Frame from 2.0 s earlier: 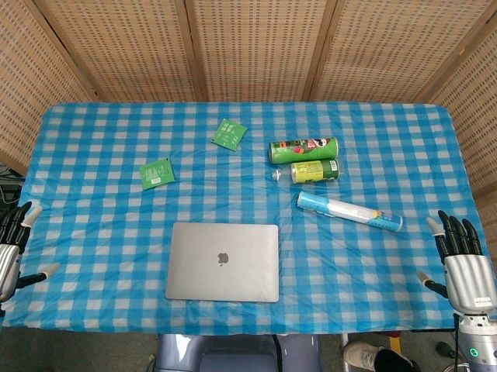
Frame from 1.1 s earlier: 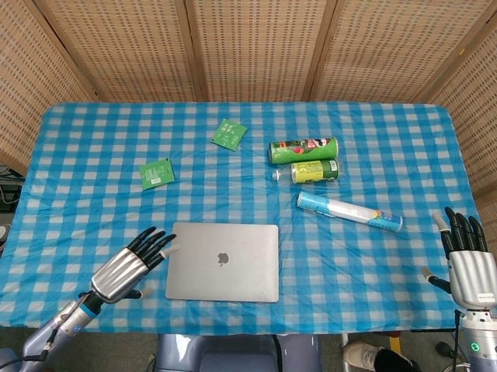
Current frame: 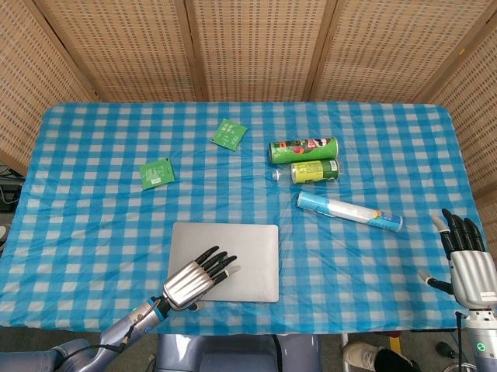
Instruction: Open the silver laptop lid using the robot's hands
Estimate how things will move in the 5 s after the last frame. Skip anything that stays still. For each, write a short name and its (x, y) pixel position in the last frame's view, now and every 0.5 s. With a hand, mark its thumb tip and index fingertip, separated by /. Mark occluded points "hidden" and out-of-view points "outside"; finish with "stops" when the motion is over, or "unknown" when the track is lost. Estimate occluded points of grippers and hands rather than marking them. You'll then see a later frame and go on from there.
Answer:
silver laptop: (223, 262) (223, 262) (223, 262) (224, 261) (226, 253) (228, 244) (228, 234) (221, 227) stops
left robot hand: (199, 306)/(240, 267) (211, 304)/(248, 268) (218, 303)/(255, 267) (222, 302)/(257, 267) (228, 293)/(255, 266) (230, 278)/(249, 255) (230, 252)/(253, 222) (219, 246)/(240, 215) (220, 241)/(235, 220) (222, 237)/(235, 222) (223, 234)/(235, 221)
right robot hand: (419, 271)/(433, 215) (422, 271)/(434, 215) (420, 270)/(432, 215) (421, 270)/(433, 214) (422, 270)/(434, 214) (422, 270)/(434, 214) (421, 270)/(433, 214) (417, 272)/(426, 217) (398, 279)/(391, 233) (342, 282)/(328, 266) (302, 281)/(287, 271)

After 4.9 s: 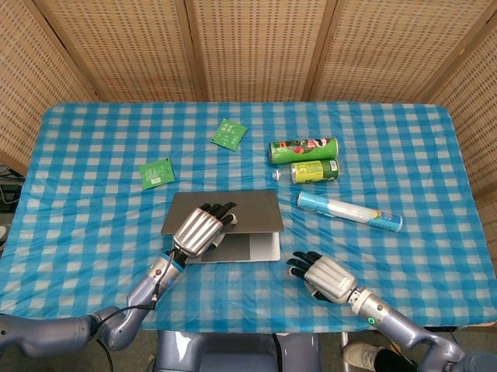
silver laptop: (224, 225) (223, 224) (223, 223) (223, 221) (224, 218) (224, 214) (223, 209) stops
left robot hand: (224, 234)/(235, 222) (223, 232)/(234, 219) (223, 227)/(234, 216) (223, 211)/(235, 199) (217, 191)/(227, 178) (212, 178)/(220, 166) (206, 166)/(213, 155) (196, 157)/(202, 145) (196, 159)/(202, 124) (197, 164)/(201, 112) (136, 190)/(127, 132)
right robot hand: (306, 283)/(291, 273) (287, 274)/(272, 263) (278, 270)/(264, 260) (278, 270)/(264, 262) (276, 272)/(262, 264) (276, 273)/(261, 265) (276, 274)/(261, 266) (276, 274)/(262, 266) (277, 274)/(262, 266) (279, 267)/(264, 257) (331, 254)/(320, 221)

